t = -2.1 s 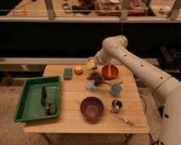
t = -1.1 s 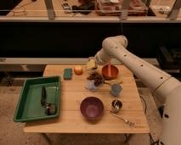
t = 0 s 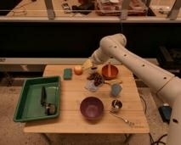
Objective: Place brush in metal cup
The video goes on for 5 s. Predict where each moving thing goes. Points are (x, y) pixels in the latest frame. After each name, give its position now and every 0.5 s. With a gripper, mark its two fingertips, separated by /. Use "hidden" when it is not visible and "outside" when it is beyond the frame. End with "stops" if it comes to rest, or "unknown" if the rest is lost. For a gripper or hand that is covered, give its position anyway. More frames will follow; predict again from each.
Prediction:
robot's right gripper: (98, 63)/(83, 70) (85, 62)/(70, 71) (65, 63)/(50, 75) (55, 71)/(41, 86) (55, 71)/(42, 85) (48, 77)/(37, 94) (36, 88)/(26, 108) (36, 93)/(23, 110) (41, 92)/(28, 108) (45, 94)/(32, 109) (46, 97)/(37, 109)

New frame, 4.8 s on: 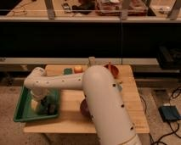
black-handled brush: (46, 102) (46, 102) (44, 95) (43, 84) (49, 82) (58, 79) (68, 79) (70, 78) (76, 75) (91, 75) (103, 79)
robot's right gripper: (47, 95)/(35, 109) (44, 100)/(39, 106) (40, 98)/(39, 98) (41, 86)/(40, 87) (45, 83)/(44, 84) (56, 80)/(55, 81) (68, 79)/(68, 80) (68, 79)/(68, 80) (72, 75)/(72, 76) (89, 73)/(89, 73) (101, 79)/(100, 79)

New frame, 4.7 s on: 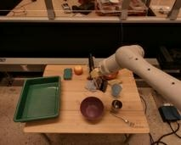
black-handled brush: (97, 75) (107, 82) (110, 83) (112, 86) (114, 88) (116, 92) (121, 96) (123, 98) (122, 97) (121, 98) (120, 99)
robot's right gripper: (94, 75)/(93, 75) (103, 82)/(102, 82) (106, 84)/(105, 84) (106, 84)/(105, 84) (109, 87)/(108, 88) (113, 91)/(112, 92) (118, 96)/(118, 97) (120, 98)/(119, 98) (119, 98)/(119, 98) (118, 99)/(117, 99) (118, 101)/(117, 102)

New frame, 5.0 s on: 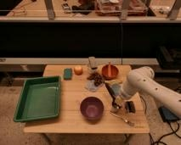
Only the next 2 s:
robot's right gripper: (118, 101)/(117, 102) (117, 101)/(116, 103) (118, 98)/(113, 108) (120, 97)/(112, 112) (122, 96)/(112, 110)

